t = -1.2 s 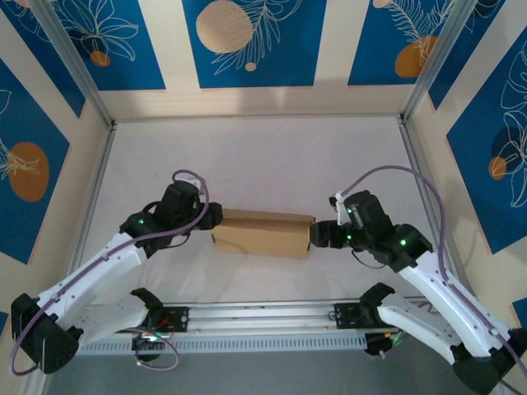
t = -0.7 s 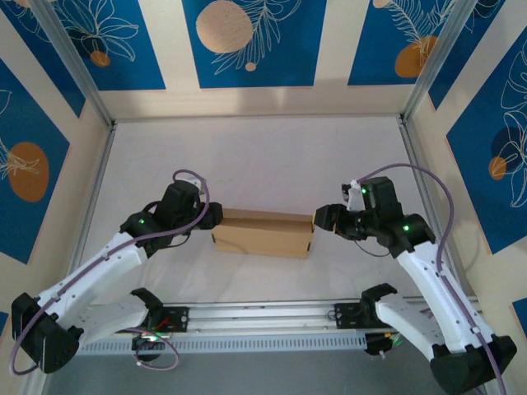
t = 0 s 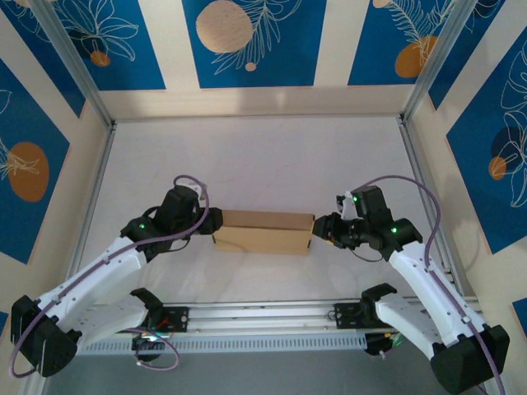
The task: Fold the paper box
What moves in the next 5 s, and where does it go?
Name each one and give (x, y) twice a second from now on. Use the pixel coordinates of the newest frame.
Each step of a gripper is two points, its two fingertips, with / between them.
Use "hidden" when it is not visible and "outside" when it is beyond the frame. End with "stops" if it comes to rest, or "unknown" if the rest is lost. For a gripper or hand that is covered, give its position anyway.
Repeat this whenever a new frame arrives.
brown cardboard box: (263, 232) (263, 232) (263, 231) (263, 229) (263, 228) (263, 222) (263, 216) (263, 208) (261, 204) (263, 207) (265, 211)
robot's left gripper: (208, 217)/(220, 216) (209, 216)/(220, 216) (213, 216)/(219, 215) (211, 213)/(215, 213) (214, 214)/(218, 214) (215, 213)/(218, 213) (216, 209)/(219, 209) (217, 197)/(218, 197) (216, 213)/(224, 214) (214, 215)/(232, 218) (213, 216)/(233, 220)
robot's right gripper: (312, 230)/(319, 234) (311, 221)/(319, 226) (309, 223)/(313, 225) (304, 225)/(309, 225) (310, 217)/(321, 219) (303, 221)/(312, 223) (304, 215)/(311, 216) (303, 198)/(310, 197) (300, 216)/(311, 213) (297, 215)/(312, 210) (301, 214)/(319, 211)

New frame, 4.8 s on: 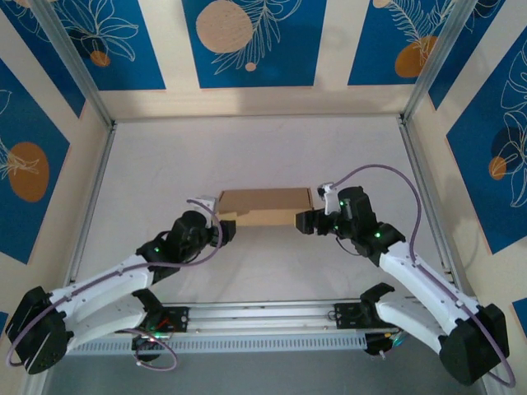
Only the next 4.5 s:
robot's left gripper: (215, 217)/(233, 221) (211, 212)/(232, 214) (219, 211)/(232, 210) (220, 213)/(230, 211) (203, 190)/(231, 189) (154, 188)/(185, 190) (150, 196)/(179, 195) (160, 185)/(188, 188) stops
robot's right gripper: (297, 217)/(314, 212) (305, 213)/(321, 213) (303, 215)/(316, 220) (299, 204)/(308, 208) (302, 187)/(327, 194) (328, 177)/(358, 175) (346, 189)/(373, 193) (331, 183)/(357, 181) stops

